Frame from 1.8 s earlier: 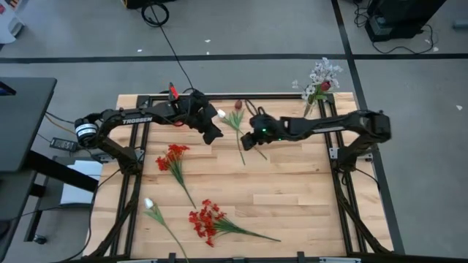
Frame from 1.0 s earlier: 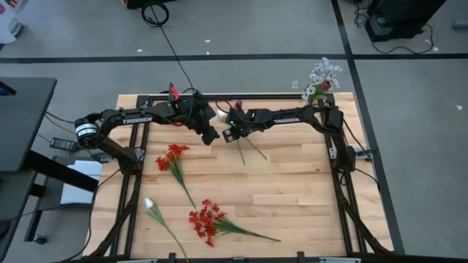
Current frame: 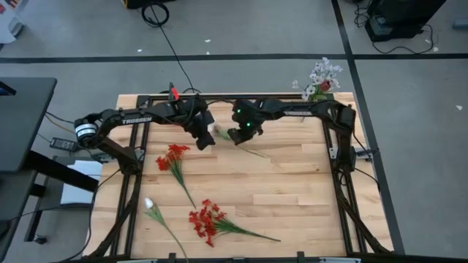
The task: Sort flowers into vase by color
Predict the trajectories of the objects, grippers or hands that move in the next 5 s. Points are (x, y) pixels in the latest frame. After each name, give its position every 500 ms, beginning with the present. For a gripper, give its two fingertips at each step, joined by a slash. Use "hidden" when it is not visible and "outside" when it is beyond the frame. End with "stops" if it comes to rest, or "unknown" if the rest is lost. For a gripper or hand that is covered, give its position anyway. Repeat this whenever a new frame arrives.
dark red tulip: (235, 142) (257, 156) (265, 161) (265, 161) (265, 161) (257, 159) (241, 122) (234, 98) (233, 98) (232, 100) (233, 113)
white tulip: (235, 140) (256, 150) (264, 153) (264, 153) (264, 153) (263, 150) stops
robot's left gripper: (213, 140)/(215, 144) (214, 142)/(214, 147) (217, 141)/(217, 145) (221, 134)/(222, 138) (221, 131)/(222, 135) (220, 129)/(222, 134) (210, 113)/(212, 117) (224, 114)/(223, 120) (229, 108)/(230, 115) (229, 114)/(229, 114) (227, 127)/(227, 127)
robot's right gripper: (235, 145)/(236, 145) (269, 161)/(269, 161) (263, 147)/(264, 146) (265, 164)/(267, 160) (264, 166)/(266, 160) (262, 164)/(263, 164) (232, 125)/(232, 125) (230, 101)/(230, 101) (229, 102)/(229, 102) (227, 109)/(228, 106) (227, 116)/(227, 114)

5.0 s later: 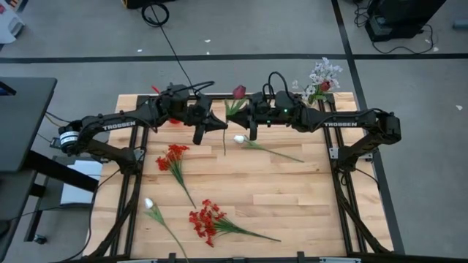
dark red tulip: (233, 113) (272, 105) (311, 97) (341, 90) (336, 87) (332, 83) (326, 85) (318, 92) (311, 96) stops
robot's left gripper: (227, 127)/(227, 127) (226, 115)/(226, 123) (223, 107)/(225, 116) (222, 106)/(225, 115) (221, 98)/(225, 107) (220, 96)/(224, 106) (219, 97)/(223, 108) (217, 97)/(221, 107) (215, 102)/(220, 110) (207, 115)/(213, 122) (194, 132)/(201, 138)
robot's right gripper: (227, 116)/(227, 114) (245, 109)/(246, 109) (315, 93)/(315, 93) (349, 80)/(349, 80) (359, 75)/(359, 75) (337, 74)/(337, 75) (323, 77)/(324, 78) (314, 87)/(319, 88) (313, 105)/(321, 109) (309, 124)/(317, 124) (296, 142)/(303, 140)

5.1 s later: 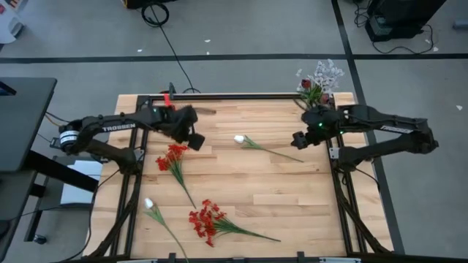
small red flower bunch: (176, 168) (176, 168) (177, 168) (187, 162) (205, 146) (200, 99) (165, 66) (162, 74) (162, 75) (164, 81) (167, 84)
robot's left gripper: (189, 140)/(198, 145) (176, 172)/(188, 173) (174, 178)/(184, 175) (183, 172)/(184, 171) (205, 153)/(205, 153) (198, 106)/(198, 106) (166, 79)/(166, 79) (164, 84)/(164, 84) (162, 82)/(162, 83) (163, 87)/(163, 87) (162, 92)/(168, 93)
robot's right gripper: (292, 145)/(298, 143) (281, 153)/(288, 149) (279, 154)/(286, 148) (275, 151)/(281, 144) (276, 152)/(281, 145) (276, 152)/(282, 146) (271, 140)/(277, 135) (266, 131)/(273, 127) (267, 129)/(274, 124) (267, 129)/(274, 125) (261, 148)/(267, 140)

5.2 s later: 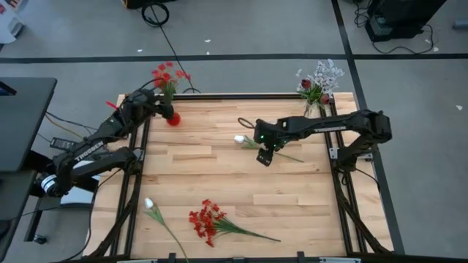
white tulip: (263, 148) (253, 144) (243, 140) (233, 133) (224, 113) (222, 112) (216, 104) (169, 92) (153, 85) (155, 86) (158, 89)
robot's left gripper: (160, 96)/(169, 99) (146, 102)/(158, 105) (152, 106)/(160, 108) (173, 105)/(177, 108) (207, 107)/(209, 112) (224, 112)/(225, 117) (223, 114)/(223, 114) (168, 95)/(168, 95) (153, 86)/(153, 86) (157, 89)/(158, 89) (157, 102)/(166, 102)
robot's right gripper: (260, 155)/(266, 146) (262, 158)/(266, 150) (261, 157)/(261, 156) (230, 134)/(230, 134) (224, 118)/(224, 118) (225, 120)/(225, 120) (227, 124)/(227, 123) (236, 133)/(239, 129) (236, 129)/(239, 125) (237, 129)/(239, 126) (244, 135)/(248, 132)

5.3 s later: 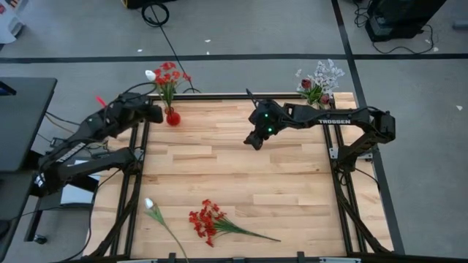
large red flower bunch: (222, 224) (222, 224) (222, 224) (222, 224) (222, 223) (222, 222) (218, 197) (200, 150) (184, 122) (183, 109) (186, 96)
robot's left gripper: (148, 105)/(158, 106) (164, 117)/(169, 118) (180, 139)/(184, 142) (175, 157)/(178, 162) (178, 176)/(180, 181) (178, 176)/(180, 181) (178, 175)/(180, 180) (179, 161)/(183, 165) (183, 131)/(187, 136) (193, 119)/(198, 126) (193, 118)/(196, 122)
robot's right gripper: (244, 143)/(246, 140) (243, 156)/(244, 152) (235, 170)/(237, 166) (231, 189)/(232, 184) (243, 238)/(243, 233) (236, 237)/(237, 226) (235, 222)/(236, 220) (217, 158)/(218, 157) (196, 136)/(196, 135) (198, 127)/(198, 126) (199, 112)/(199, 112)

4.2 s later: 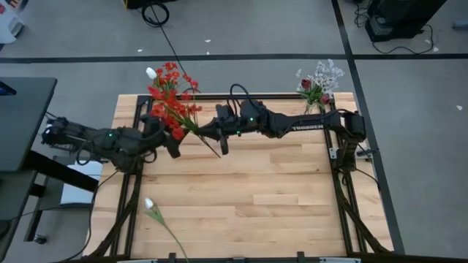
large red flower bunch: (181, 117) (184, 104) (186, 94) (186, 92) (178, 91) (148, 86) (144, 85) (145, 88) (140, 97) stops
robot's left gripper: (185, 121)/(191, 127) (194, 118)/(197, 124) (192, 115)/(198, 122) (195, 102)/(199, 110) (197, 104)/(197, 105) (155, 92)/(156, 92) (154, 91)/(155, 91) (147, 95)/(157, 98) (138, 110)/(152, 111) (139, 130)/(150, 132) (148, 155)/(158, 156)
robot's right gripper: (196, 132)/(196, 132) (199, 124)/(199, 124) (201, 104)/(201, 104) (200, 109)/(201, 109) (201, 114)/(202, 111) (206, 113)/(208, 108) (206, 113)/(208, 108) (214, 122)/(218, 118) (217, 134)/(221, 130) (220, 140)/(223, 136) (224, 144)/(228, 139)

